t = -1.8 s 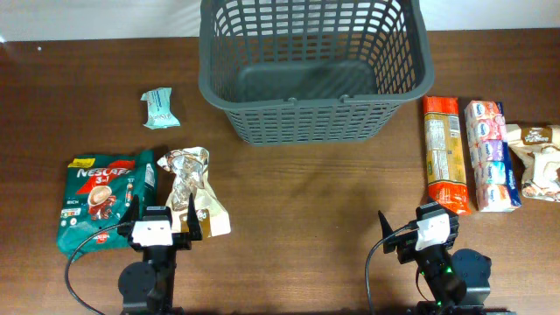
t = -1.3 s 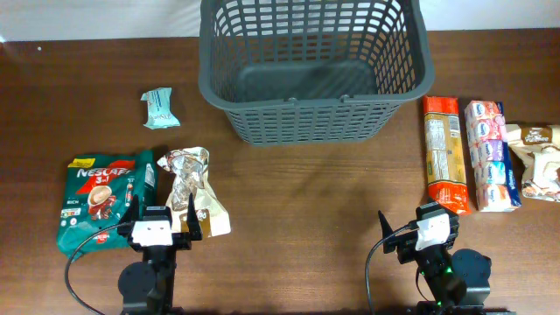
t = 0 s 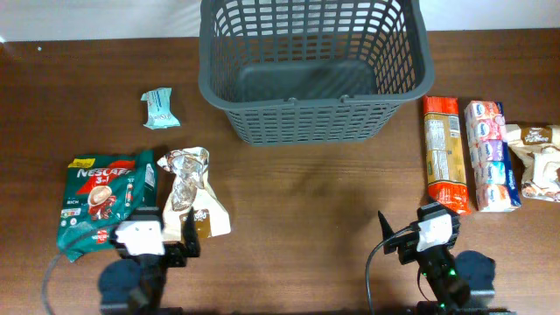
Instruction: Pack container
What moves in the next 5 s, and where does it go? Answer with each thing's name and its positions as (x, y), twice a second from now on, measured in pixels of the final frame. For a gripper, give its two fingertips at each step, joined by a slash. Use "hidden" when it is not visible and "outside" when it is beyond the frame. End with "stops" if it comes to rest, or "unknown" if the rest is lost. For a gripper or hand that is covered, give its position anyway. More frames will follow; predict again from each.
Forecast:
green Nescafe bag: (107, 202) (107, 202) (107, 202) (107, 202) (107, 202) (107, 201) (107, 200) (109, 183) (108, 142) (130, 79) (200, 37)
robot's left gripper: (138, 208)/(188, 207) (86, 139)/(137, 126) (93, 184)/(140, 168) (115, 193)/(159, 186) (111, 202)/(154, 196) (120, 207)/(148, 203) (128, 205)/(132, 204) (128, 190)/(131, 189) (114, 142)/(117, 141) (111, 51)/(114, 52) (217, 5)/(219, 8)
robot's right gripper: (382, 212)/(427, 196) (414, 167)/(468, 156) (412, 154)/(464, 149) (415, 148)/(465, 147) (415, 148)/(466, 146) (416, 148)/(467, 146) (423, 147)/(476, 147) (423, 147)/(476, 147) (423, 147)/(476, 147) (422, 151)/(475, 151) (421, 160)/(473, 160)

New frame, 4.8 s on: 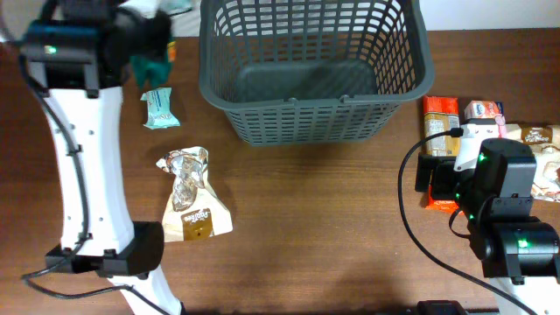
green Nescafe bag: (147, 42) (280, 30) (303, 47) (308, 67) (312, 82) stops
robot's left gripper: (162, 13)/(165, 14) (273, 10)/(275, 13) (293, 50)/(294, 52) (282, 27)/(300, 55) (109, 28)/(150, 34) (80, 90)/(112, 83) (121, 149)/(150, 142) (160, 172)/(187, 166) (164, 184)/(193, 177) (172, 200)/(199, 195) (173, 197)/(196, 193)
robot's right gripper: (421, 156)/(474, 156) (415, 167)/(465, 167) (408, 180)/(457, 180) (407, 181)/(456, 181) (407, 181)/(455, 181) (406, 183)/(454, 182) (404, 189)/(452, 189) stops

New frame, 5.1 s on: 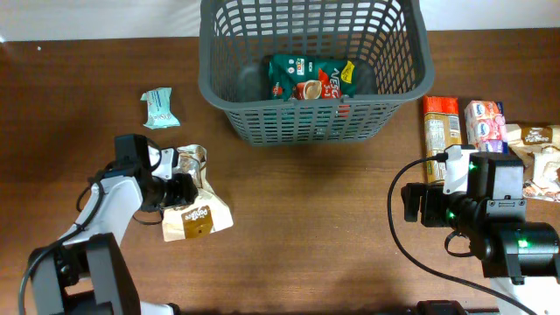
beige and brown snack pouch: (195, 194) (194, 192) (191, 184) (164, 130) (149, 57) (219, 27) (293, 43) (285, 70) (274, 76) stops
robot's left gripper: (174, 199)/(196, 194) (191, 194)/(192, 194) (190, 190)/(191, 190) (162, 135)/(163, 135) (119, 38)/(120, 38) outside (291, 34)/(291, 34) (280, 35)/(294, 51) outside/(196, 4) (108, 72)/(135, 69) (144, 107)/(165, 102)
robot's right gripper: (404, 191)/(451, 191) (404, 191)/(451, 191) (404, 191)/(451, 191) (404, 192)/(451, 191) (404, 192)/(451, 191) (403, 195)/(450, 195) (400, 203)/(447, 202) stops

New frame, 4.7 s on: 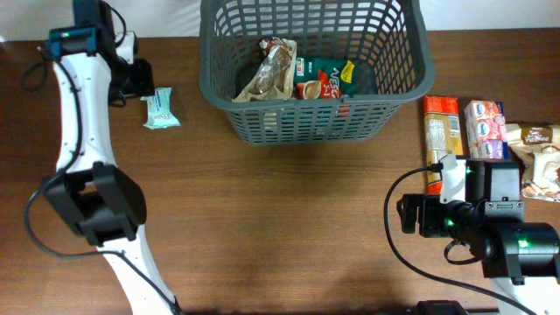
small teal packet: (160, 108) (160, 108) (159, 111) (151, 84) (177, 31) (269, 24) (315, 47) (310, 68) stops
robot's left gripper: (131, 93)/(154, 90) (150, 112)/(170, 108) (161, 113)/(165, 112) (157, 109)/(158, 109) (149, 7)/(149, 7) (284, 15)/(284, 16) (312, 54)/(312, 54) (294, 32)/(311, 58) outside/(172, 22) (32, 56)/(100, 57) (34, 59)/(101, 60)
robot's right gripper: (399, 205)/(446, 205) (397, 210)/(443, 209) (392, 211)/(436, 210) (390, 211)/(434, 210) (390, 211)/(433, 210) (390, 211)/(433, 210) (389, 214)/(433, 213) (393, 202)/(438, 201) (471, 145)/(536, 154) (459, 147)/(509, 155) (429, 165)/(469, 168)

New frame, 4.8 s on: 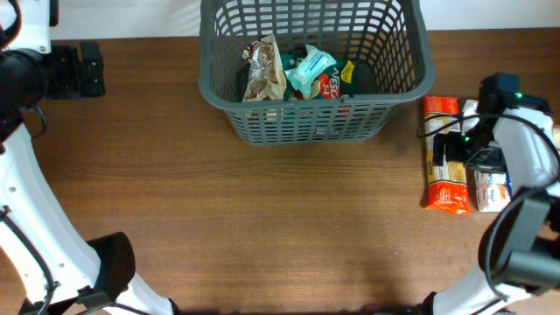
orange spaghetti pack: (445, 155) (447, 151) (453, 140) (465, 92) (414, 52) (337, 54) (320, 85) stops
multicolour tissue multipack: (492, 157) (492, 157) (492, 157) (492, 157) (492, 157) (492, 157) (492, 157) (492, 157) (492, 157) (495, 127) (499, 98)
robot's right gripper: (435, 163)/(478, 169) (424, 166)/(462, 169) (440, 163)/(444, 163) (495, 73)/(500, 74) (402, 78)/(406, 73) (357, 54)/(359, 49) (339, 47)/(353, 24) (496, 55)/(550, 49) (519, 139)/(552, 152) (468, 155)/(498, 163) (457, 147)/(464, 149)

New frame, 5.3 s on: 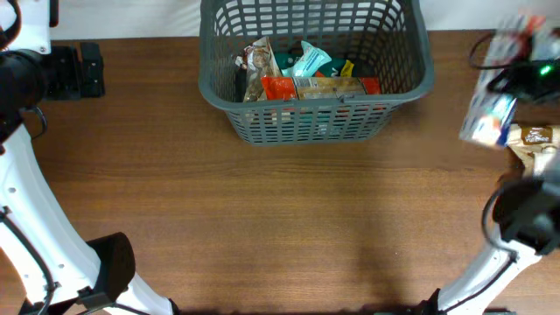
multicolour tissue multipack: (501, 81) (415, 37) (341, 21) (313, 42) (325, 56) stops
beige and brown snack pouch: (539, 161) (539, 161) (539, 161) (539, 161) (539, 161) (539, 161) (539, 161) (538, 159) (536, 158) (534, 108) (394, 31)
robot's right gripper: (493, 83)/(501, 86) (429, 12)/(441, 3) (328, 24)/(333, 14) (311, 57)/(326, 35) (391, 6)/outside outside (520, 152)/outside (521, 161)/outside (536, 169)/(537, 169) (526, 109)/(526, 109) outside

